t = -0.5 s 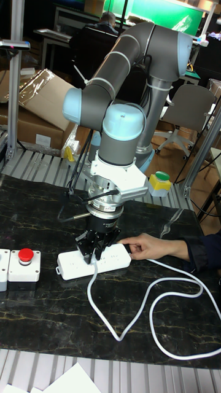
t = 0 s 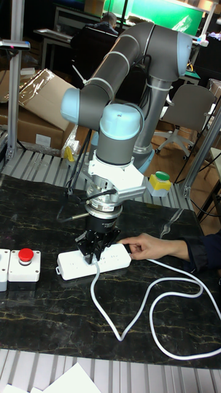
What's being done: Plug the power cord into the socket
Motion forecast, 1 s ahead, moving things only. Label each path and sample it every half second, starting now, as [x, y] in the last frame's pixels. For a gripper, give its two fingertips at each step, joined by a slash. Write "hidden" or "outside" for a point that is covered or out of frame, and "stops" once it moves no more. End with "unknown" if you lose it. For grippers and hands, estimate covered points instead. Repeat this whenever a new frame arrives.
white plug with power cord: [94, 260] [94, 262] [94, 265]
black robot gripper: [89, 264]/[98, 260] [89, 267]/[98, 263] [89, 269]/[99, 265]

